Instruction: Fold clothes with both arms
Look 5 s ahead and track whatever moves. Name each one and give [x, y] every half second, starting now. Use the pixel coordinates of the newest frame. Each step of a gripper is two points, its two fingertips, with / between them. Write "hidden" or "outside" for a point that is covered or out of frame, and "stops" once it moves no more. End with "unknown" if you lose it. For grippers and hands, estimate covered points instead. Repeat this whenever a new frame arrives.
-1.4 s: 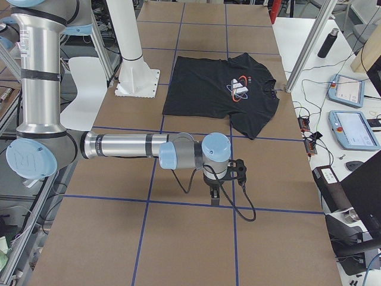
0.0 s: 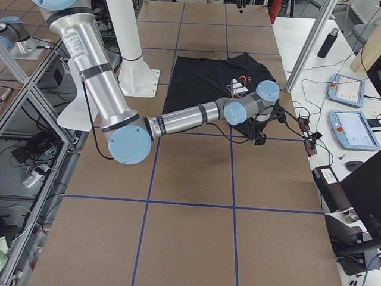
robot's right gripper: [249, 130]/[255, 145] [253, 128]/[260, 142] [253, 130]/[258, 143] [251, 133]/[254, 144] [250, 134]/[253, 143] [251, 137]/[252, 141] [251, 135]/[251, 135] [250, 123]/[250, 123] [253, 97]/[253, 97] [255, 87]/[255, 87] [255, 89]/[255, 89]

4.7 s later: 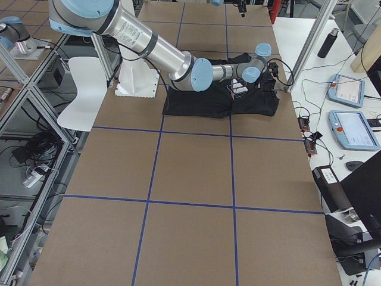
robot's left gripper: [245, 13]/[243, 17] [245, 13]/[243, 17] [245, 18]/[243, 22] [246, 32]/[246, 36] [247, 45]/[247, 49] [247, 50]/[247, 54] [247, 51]/[247, 55] [246, 52]/[246, 55] [246, 53]/[246, 56] stops
robot's right gripper: [255, 88]/[255, 88] [255, 88]/[255, 89] [257, 78]/[258, 88] [254, 79]/[255, 91] [247, 81]/[247, 94] stops

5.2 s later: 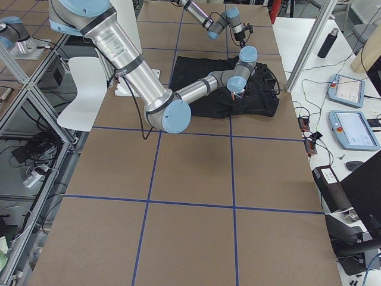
robot's left gripper: [246, 55]/[246, 55] [246, 52]/[246, 52] [248, 57]/[248, 57] [253, 68]/[253, 68] [250, 74]/[250, 74] [250, 73]/[251, 74] [237, 63]/[241, 63] [219, 43]/[223, 43] [213, 35]/[216, 35] stops
robot's right gripper: [246, 80]/[246, 94] [246, 81]/[246, 94] [246, 81]/[246, 94] [246, 82]/[246, 95] [246, 84]/[246, 98] [246, 84]/[246, 98] [242, 80]/[239, 94] [215, 88]/[212, 102] [186, 98]/[183, 112] [171, 102]/[168, 115] [166, 105]/[164, 115]

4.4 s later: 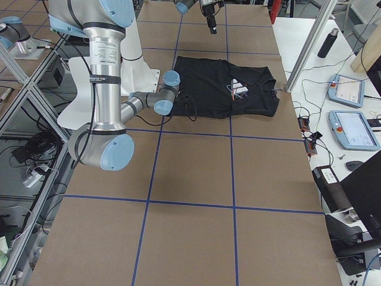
robot's left gripper: [213, 34]/[215, 34] [213, 34]/[215, 34] [213, 34]/[215, 34] [213, 33]/[215, 34] [213, 33]/[215, 33] [213, 33]/[215, 34] [213, 33]/[215, 34] [212, 33]/[215, 34] [203, 37]/[205, 38] [187, 46]/[189, 49] [182, 51]/[183, 55]
robot's right gripper: [172, 102]/[169, 115] [166, 104]/[164, 116] [164, 106]/[162, 115] [163, 108]/[162, 116] [163, 110]/[162, 116] [163, 110]/[162, 116] [163, 111]/[163, 112] [164, 106]/[164, 106] [164, 100]/[164, 101] [163, 96]/[163, 96] [163, 93]/[163, 94]

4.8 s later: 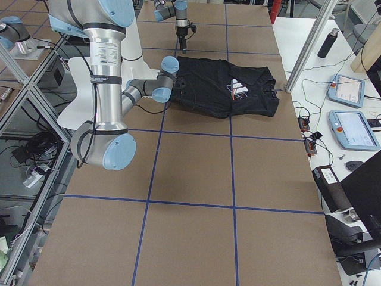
black printed T-shirt: [221, 88] [221, 88] [221, 88] [221, 88] [221, 88] [221, 88] [219, 87] [213, 85] [207, 84] [199, 84] [202, 85]
robot's left gripper: [182, 50]/[184, 54] [181, 54]/[183, 58] [180, 55]/[182, 60] [179, 56]/[181, 60] [179, 57]/[180, 60] [179, 58]/[180, 59] [179, 57]/[179, 57] [175, 49]/[175, 49] [166, 42]/[166, 42] [159, 38]/[159, 38] [167, 36]/[167, 36]
robot's right gripper: [163, 94]/[163, 94] [163, 93]/[163, 93] [163, 92]/[163, 93] [164, 92]/[164, 93] [164, 92]/[164, 92] [164, 92]/[164, 92] [164, 91]/[164, 92] [161, 87]/[161, 87] [149, 84]/[149, 85] [142, 85]/[142, 85] [161, 85]/[161, 86]

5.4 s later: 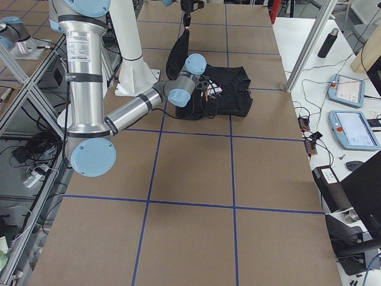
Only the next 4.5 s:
black printed T-shirt: [207, 86] [214, 86] [218, 86] [219, 86] [220, 87] [221, 88] [223, 88] stops
robot's left gripper: [187, 34]/[187, 34] [210, 37]/[210, 37] [219, 39]/[220, 39] [226, 44]/[226, 44] [235, 50]/[236, 50] [237, 52]/[237, 53] [240, 50]/[241, 51] stops
robot's right gripper: [181, 87]/[181, 87] [200, 92]/[200, 92] [216, 98]/[216, 98] [229, 100]/[229, 100] [233, 100]/[233, 100] [237, 102]/[237, 103] [241, 109]/[240, 109] [243, 109]/[242, 109] [244, 102]/[244, 102] [243, 101]/[243, 101]

